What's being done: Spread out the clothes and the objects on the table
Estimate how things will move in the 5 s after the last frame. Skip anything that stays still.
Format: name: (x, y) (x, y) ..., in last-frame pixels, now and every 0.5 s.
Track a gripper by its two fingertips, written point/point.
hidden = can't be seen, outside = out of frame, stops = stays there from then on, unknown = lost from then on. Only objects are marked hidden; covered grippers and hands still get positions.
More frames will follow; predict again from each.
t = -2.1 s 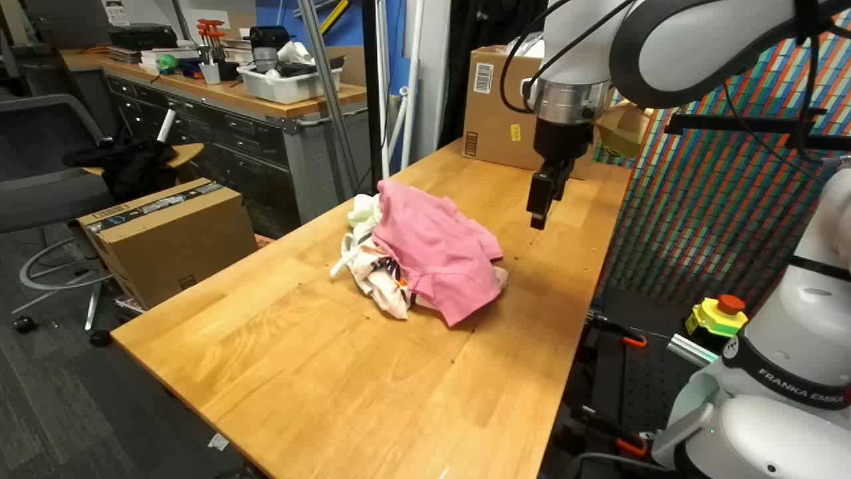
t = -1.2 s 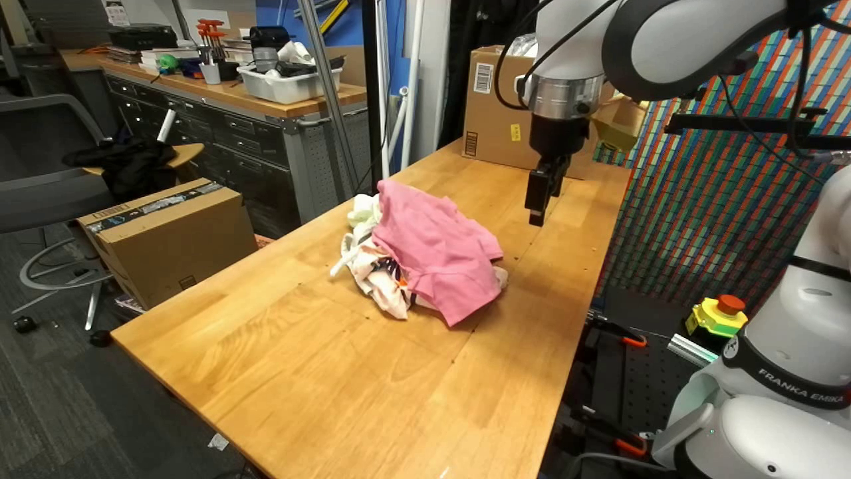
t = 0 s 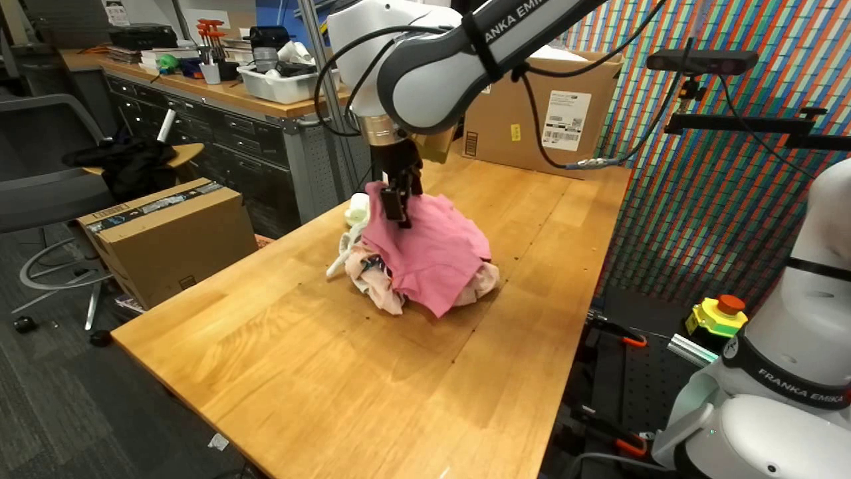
pink cloth: (425, 246) (413, 242) (408, 239) (411, 240) (417, 242) (422, 218) (435, 171) (483, 145) (534, 131) (559, 139) (573, 151)
gripper: (417, 193)/(406, 224) (394, 179)/(383, 208) (385, 184)/(374, 209) (388, 201)/(383, 215) (398, 211)/(398, 212) (414, 186)/(414, 188) (446, 127)/(445, 129) (498, 87)/(496, 89) (545, 92)/(543, 94) (566, 99)/(563, 100) (581, 101)/(570, 105)

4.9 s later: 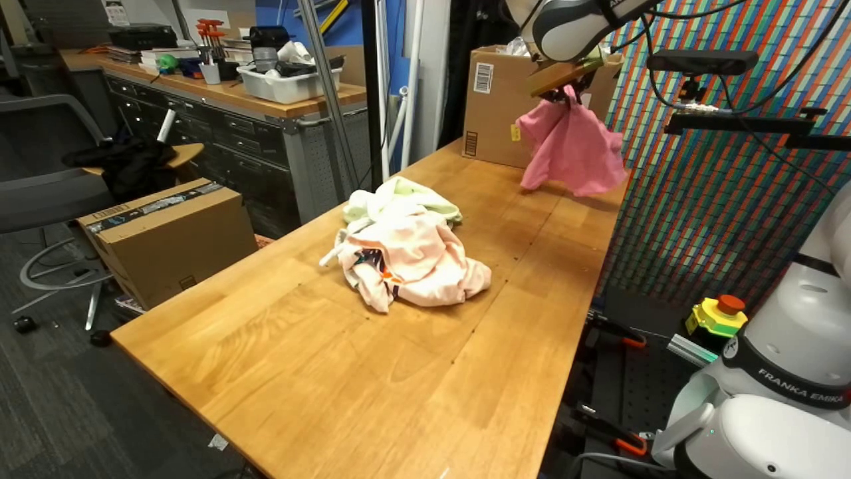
pink cloth: (573, 146) (576, 185) stops
light green cloth: (400, 205) (400, 205) (400, 205) (400, 205) (400, 207) (400, 207) (400, 206) (400, 202) (402, 201) (404, 197) (418, 178)
gripper: (578, 100)/(570, 104) (583, 97)/(554, 112) (529, 104)/(496, 127) (462, 148)/(433, 174) (420, 182)/(400, 210) (402, 187)/(396, 215) (402, 185)/(404, 210) (405, 194)/(406, 204) (409, 197)/(409, 199) (412, 191)/(412, 192) (424, 157)/(423, 159)

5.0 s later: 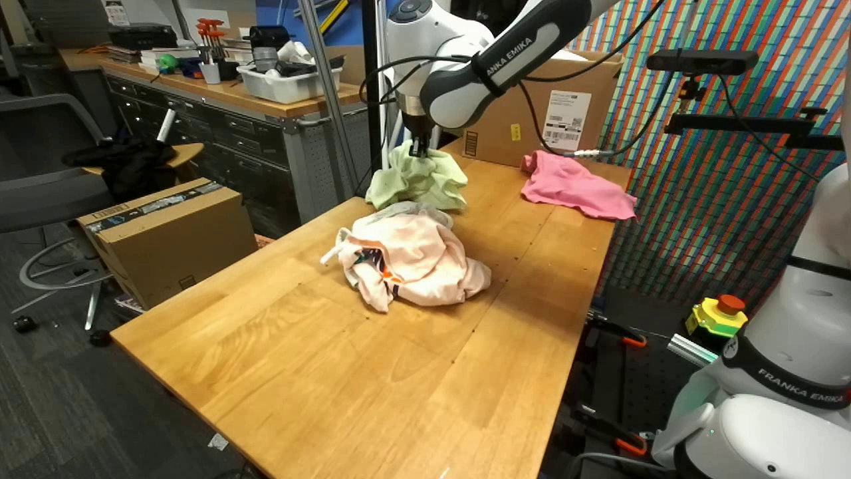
light green cloth: (418, 178) (440, 164) (463, 150) (476, 145) (468, 155) (460, 166) stops
gripper: (424, 157)/(423, 159) (445, 131)/(444, 133) (479, 113)/(478, 114) (492, 108)/(491, 109) (476, 115)/(474, 116) (475, 120)/(465, 126) (475, 120)/(452, 140) (458, 136)/(435, 161) (452, 154)/(437, 179) (442, 195)/(438, 217) (441, 227)/(451, 245)

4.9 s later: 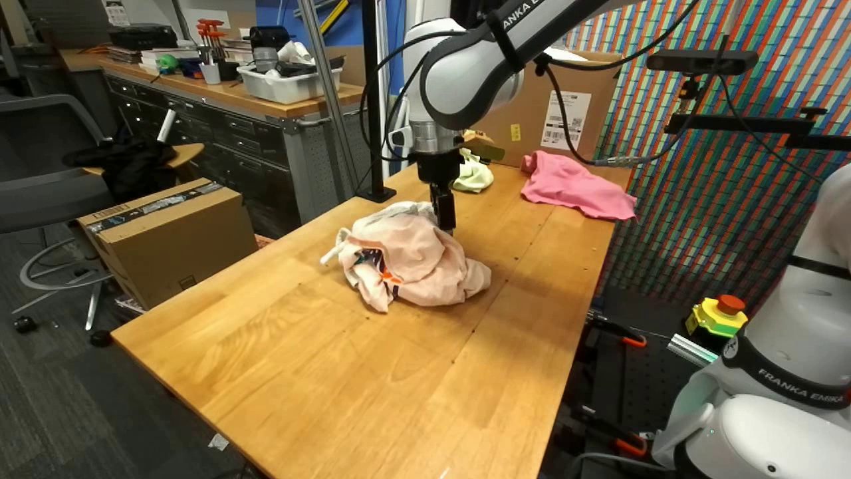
peach printed shirt: (414, 262) (414, 262) (411, 264) (406, 268) (404, 270) (404, 270) (391, 252) (383, 238) (398, 227) (407, 203) (428, 185)
off-white towel: (388, 236) (388, 236) (386, 237) (382, 239) (382, 239) (382, 239) (370, 232) (362, 225) stops
white rope: (387, 228) (387, 228) (387, 228) (386, 229) (386, 229) (386, 229) (375, 218) (368, 211) stops
gripper: (441, 224)/(448, 244) (437, 214)/(450, 229) (424, 225)/(435, 235) (416, 237)/(424, 245) (417, 247)/(426, 255) (418, 252)/(425, 259) (410, 240)/(411, 243) (401, 228)/(401, 229) (414, 210)/(414, 210) (425, 166)/(425, 166) (446, 134)/(446, 134)

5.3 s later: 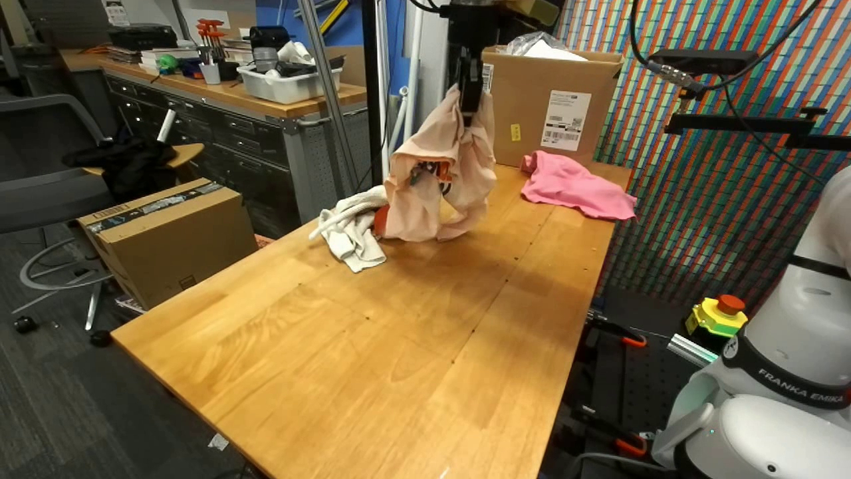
peach printed shirt: (441, 177) (473, 189) (505, 201) (531, 215) (532, 238) (534, 260) (535, 274) stops
gripper: (465, 126)/(465, 126) (502, 138)/(502, 138) (527, 162)/(527, 162) (558, 173)/(558, 173) (574, 188)/(574, 189) (582, 184)/(578, 196) (579, 171)/(572, 194) (510, 183)/(505, 218) (441, 183)/(435, 220) (409, 173)/(400, 208) (398, 176)/(387, 208)

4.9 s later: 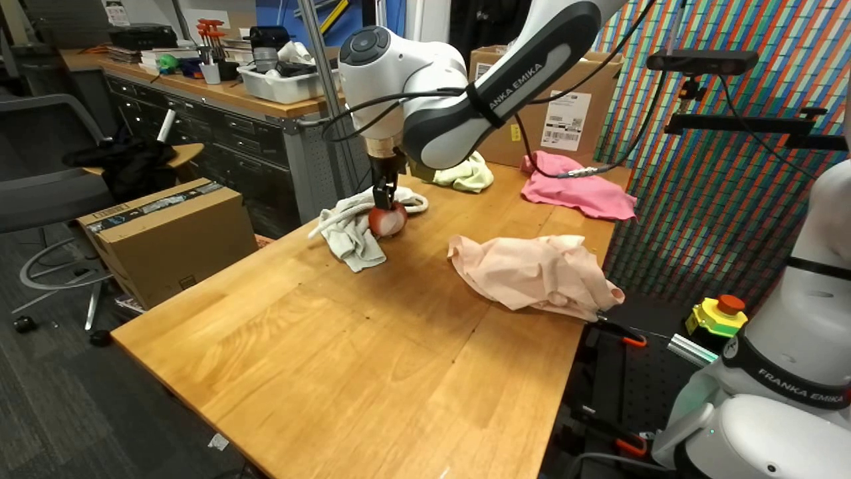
gripper: (400, 173)/(390, 206) (395, 189)/(380, 217) (392, 205)/(374, 230) (393, 215)/(375, 237) (396, 212)/(376, 236) (397, 218)/(371, 243) (398, 216)/(366, 244) (398, 219)/(362, 245) (397, 221)/(359, 242) (397, 218)/(361, 237) (401, 216)/(374, 229)

